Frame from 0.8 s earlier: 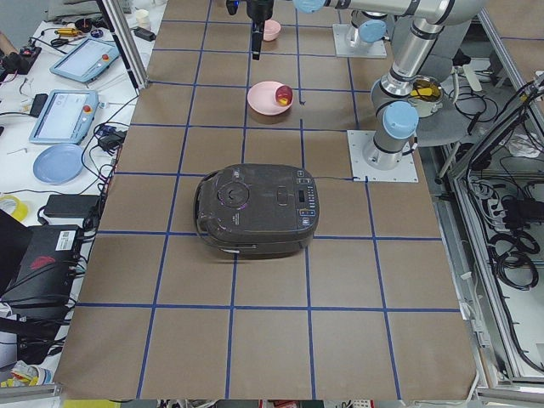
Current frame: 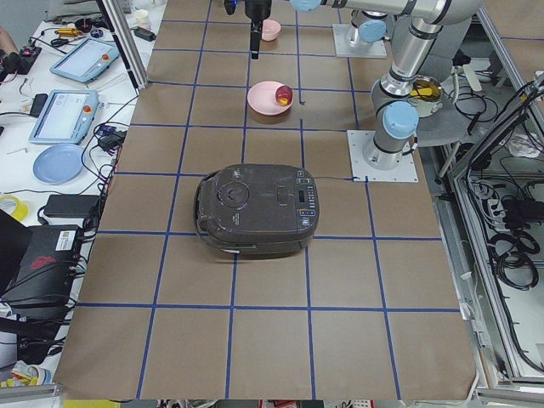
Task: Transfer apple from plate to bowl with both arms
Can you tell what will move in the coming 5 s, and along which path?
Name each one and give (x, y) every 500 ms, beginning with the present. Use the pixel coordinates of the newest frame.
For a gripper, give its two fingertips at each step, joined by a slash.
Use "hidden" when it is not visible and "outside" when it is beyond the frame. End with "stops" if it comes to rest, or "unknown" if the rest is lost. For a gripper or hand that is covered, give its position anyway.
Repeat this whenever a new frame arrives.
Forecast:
red apple: (284, 95) (284, 95) (284, 95) (284, 95) (284, 95) (284, 95) (281, 91) (275, 82) (268, 70) (261, 59) (261, 58)
right gripper: (254, 59)/(255, 54) (267, 66)/(268, 61) (280, 74)/(280, 68) (286, 87)/(286, 79) (286, 96)/(286, 86) (284, 101)/(284, 91) (281, 98)/(281, 88) (275, 88)/(275, 79) (268, 76)/(268, 67) (261, 65)/(261, 56) (261, 64)/(261, 54)

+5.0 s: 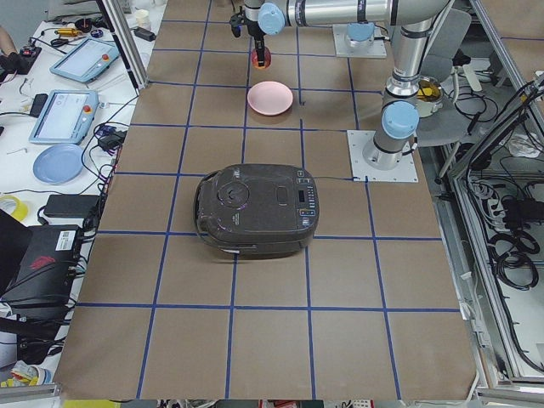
red apple: (261, 58) (262, 60) (263, 62) (265, 60) (267, 56) (267, 49) (266, 52) (264, 55) stops
right gripper: (261, 64)/(261, 54) (262, 66)/(262, 57) (264, 68)/(264, 59) (268, 65)/(267, 56) (271, 60)/(269, 53) (273, 52)/(270, 45) (271, 53)/(269, 46) (270, 54)/(269, 46) (269, 55)/(268, 47) (269, 51)/(269, 44) (270, 46)/(270, 41)
left gripper: (261, 24)/(261, 20) (260, 38)/(260, 34) (259, 51)/(259, 48) (261, 54)/(261, 50) (262, 54)/(262, 50) (261, 47)/(261, 42) outside outside outside outside outside

